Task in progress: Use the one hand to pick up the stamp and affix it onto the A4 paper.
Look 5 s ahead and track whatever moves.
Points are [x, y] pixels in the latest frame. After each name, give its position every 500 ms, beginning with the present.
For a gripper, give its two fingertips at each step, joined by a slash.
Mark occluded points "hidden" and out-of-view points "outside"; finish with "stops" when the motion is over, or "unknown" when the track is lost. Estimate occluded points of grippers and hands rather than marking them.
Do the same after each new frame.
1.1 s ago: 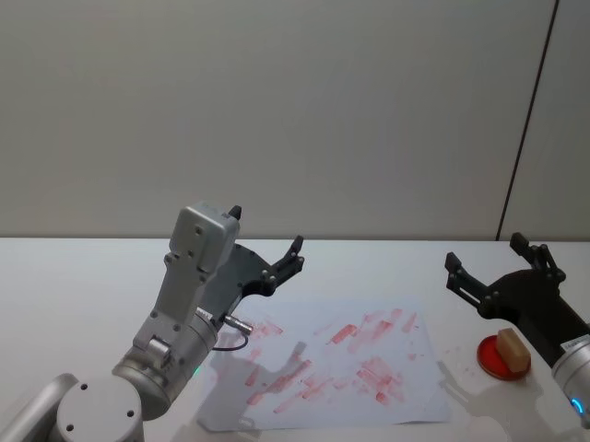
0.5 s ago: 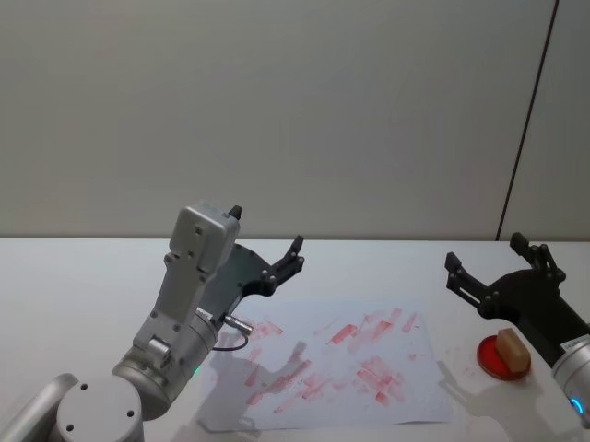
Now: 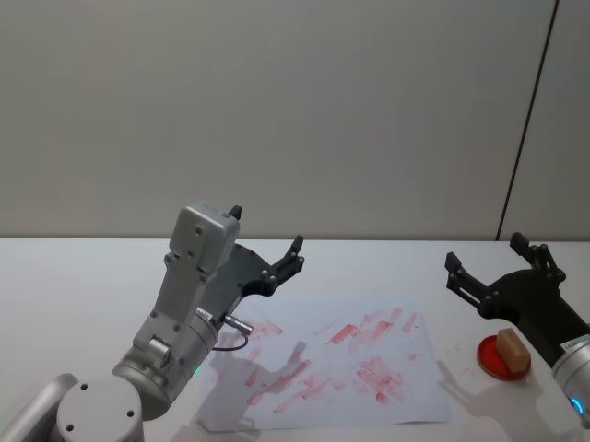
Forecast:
wooden stamp: [512, 351] [512, 351] [512, 351] [512, 351] [512, 351] [512, 351] [506, 350] [496, 340] [478, 319] [460, 297] [410, 326]
robot's right gripper: [453, 259]/[513, 240] [473, 271]/[534, 252] [509, 325]/[570, 306] [501, 351]/[560, 330] [491, 360]/[547, 339] [480, 359]/[533, 338] [485, 354]/[519, 340] [495, 350]/[508, 345] [490, 339]/[502, 334] [448, 295]/[460, 290] [390, 306]/[400, 298]

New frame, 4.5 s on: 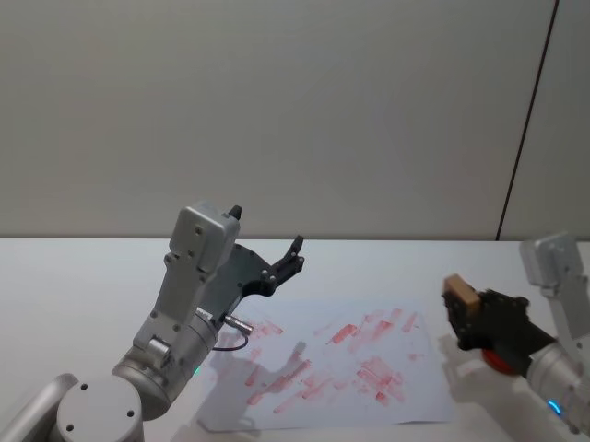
wooden stamp: [460, 297] [410, 326] [369, 347] [365, 341] [362, 336] [387, 293] [466, 292] [507, 307] [516, 321] [520, 331] [518, 335]
robot's right gripper: [448, 295]/[460, 290] [390, 306]/[400, 298] [359, 361]/[368, 352] [356, 381]/[365, 373] [352, 366]/[361, 358] [375, 291]/[385, 284] [465, 292]/[477, 287] [501, 309]/[514, 304] [508, 323]/[520, 317] [511, 334]/[523, 329] [509, 333]/[521, 327]

